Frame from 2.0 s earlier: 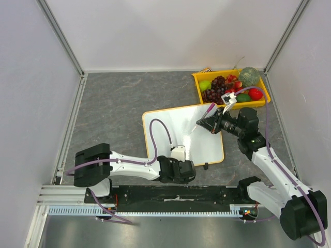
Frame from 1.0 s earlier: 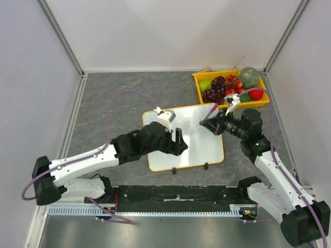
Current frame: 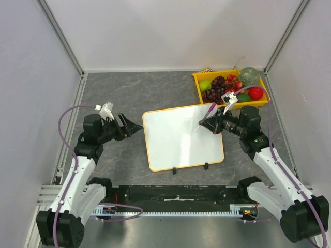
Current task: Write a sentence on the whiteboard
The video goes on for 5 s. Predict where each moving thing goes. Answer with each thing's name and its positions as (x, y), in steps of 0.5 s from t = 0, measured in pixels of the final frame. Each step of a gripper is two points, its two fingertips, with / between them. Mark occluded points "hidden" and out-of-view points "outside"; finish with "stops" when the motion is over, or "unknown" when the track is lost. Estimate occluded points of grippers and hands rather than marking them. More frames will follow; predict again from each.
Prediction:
marker with magenta cap: (204, 118) (194, 117) (185, 115) (183, 115) (183, 115) (182, 114) (181, 111) (180, 106) (177, 105) stops
robot's left gripper: (132, 130)/(141, 127) (137, 132)/(144, 130) (141, 138)/(147, 136) (150, 136)/(155, 135) (153, 137)/(156, 138) (156, 140)/(156, 140) stops
robot's right gripper: (200, 121)/(200, 121) (195, 119)/(195, 119) (181, 119)/(181, 119) (178, 119)/(178, 119) (179, 118)/(179, 118) (178, 118)/(178, 118) (178, 115)/(178, 115) (176, 109)/(176, 109) (173, 107)/(173, 107) stops

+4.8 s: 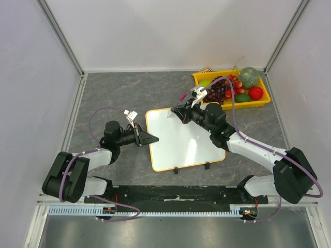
marker with magenta cap: (177, 105) (176, 109) (177, 112) (177, 106) (176, 104) (176, 104) (176, 105) (176, 106) (176, 107) (176, 109) (178, 110)
robot's right gripper: (173, 108)/(173, 108) (173, 111)/(173, 111) (174, 115)/(174, 115) (173, 106)/(173, 106) (172, 107)/(172, 107) (173, 107)/(173, 107) (176, 106)/(176, 106) (175, 108)/(175, 108) (173, 110)/(173, 110) (173, 111)/(173, 111) (175, 112)/(175, 112)

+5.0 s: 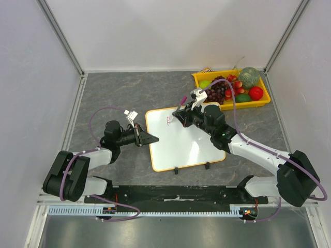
marker with magenta cap: (178, 110) (180, 111) (180, 107) (182, 105) (181, 107) (181, 110) (182, 108) (183, 104) (184, 103) (185, 105) (186, 106)
robot's right gripper: (175, 112)/(175, 112) (177, 114)/(177, 114) (177, 109)/(177, 109) (179, 107)/(179, 107) (179, 110)/(179, 110) (178, 114)/(178, 114) (179, 110)/(179, 110) (180, 106)/(180, 106) (180, 105)/(180, 105) (182, 106)/(182, 106) (183, 109)/(183, 109)

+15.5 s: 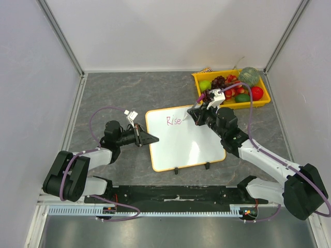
marker with magenta cap: (194, 107) (194, 109) (194, 109) (196, 107) (198, 109) (199, 109) (200, 109) (200, 107) (201, 107) stops
robot's right gripper: (190, 110)/(190, 110) (190, 111)/(190, 111) (190, 109)/(190, 109) (191, 110)/(191, 110) (194, 111)/(194, 111) (196, 111)/(196, 111) (196, 111)/(196, 111) (197, 110)/(197, 110) (197, 109)/(197, 109) (198, 108)/(198, 108) (198, 106)/(198, 106)

